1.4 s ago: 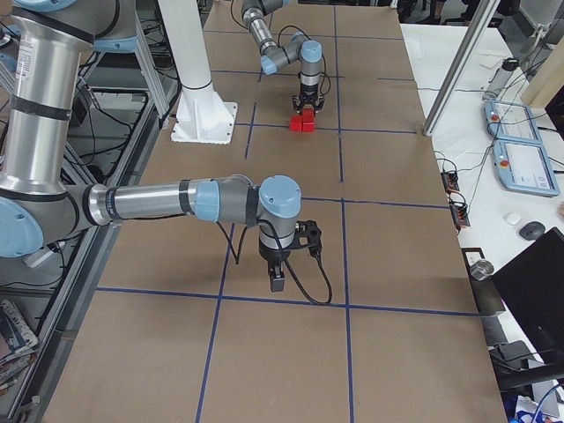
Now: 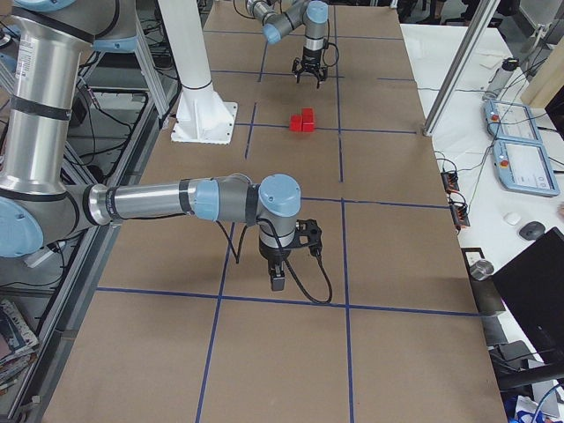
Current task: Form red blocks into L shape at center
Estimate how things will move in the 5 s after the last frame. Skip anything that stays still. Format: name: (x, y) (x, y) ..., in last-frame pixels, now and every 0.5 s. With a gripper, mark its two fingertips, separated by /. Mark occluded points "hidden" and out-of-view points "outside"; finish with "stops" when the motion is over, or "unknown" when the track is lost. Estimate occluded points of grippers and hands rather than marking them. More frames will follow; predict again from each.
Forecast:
robot's left gripper: (297, 88)/(315, 92) (304, 64)/(316, 73) (314, 32)/(315, 42) outside/(308, 9) outside stops
robot's right gripper: (271, 257)/(275, 287) (271, 257)/(275, 287) (271, 257)/(275, 287) (270, 257)/(274, 287) (270, 257)/(274, 287) (270, 258)/(274, 288) (269, 261)/(272, 291) (260, 266)/(262, 297) stops

